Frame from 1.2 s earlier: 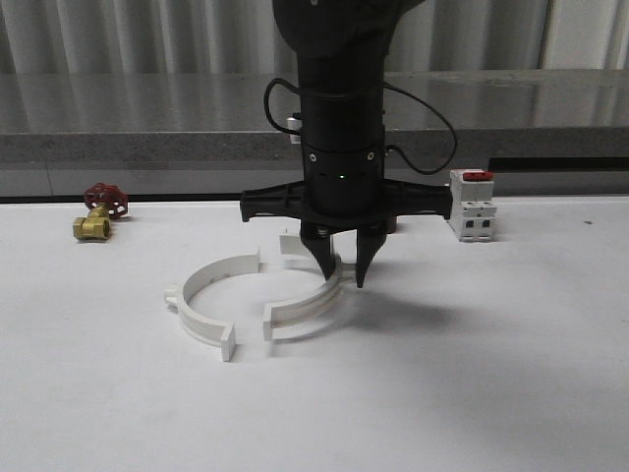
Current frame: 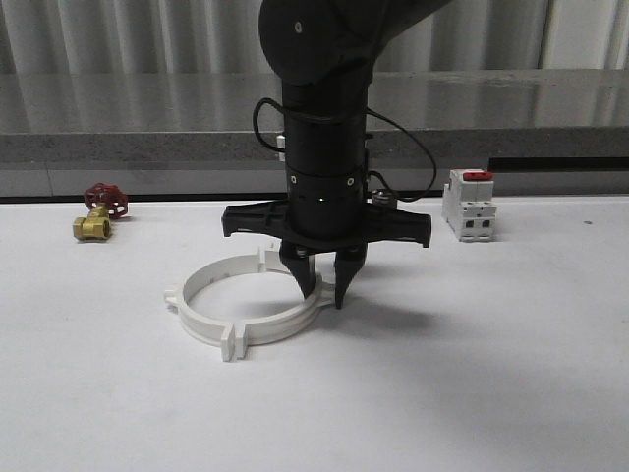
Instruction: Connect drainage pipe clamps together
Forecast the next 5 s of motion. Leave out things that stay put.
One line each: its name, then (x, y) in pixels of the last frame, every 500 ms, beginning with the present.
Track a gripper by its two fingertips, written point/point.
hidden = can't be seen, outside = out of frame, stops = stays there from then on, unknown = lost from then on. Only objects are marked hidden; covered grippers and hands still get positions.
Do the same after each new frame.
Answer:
robot's right gripper: (316, 299)/(339, 301) (314, 298)/(337, 300) (312, 302)/(335, 304) (308, 302)/(334, 303) (294, 301)/(330, 305) (290, 302)/(339, 306) (269, 215)/(318, 217) (391, 84)/(443, 85) outside outside outside

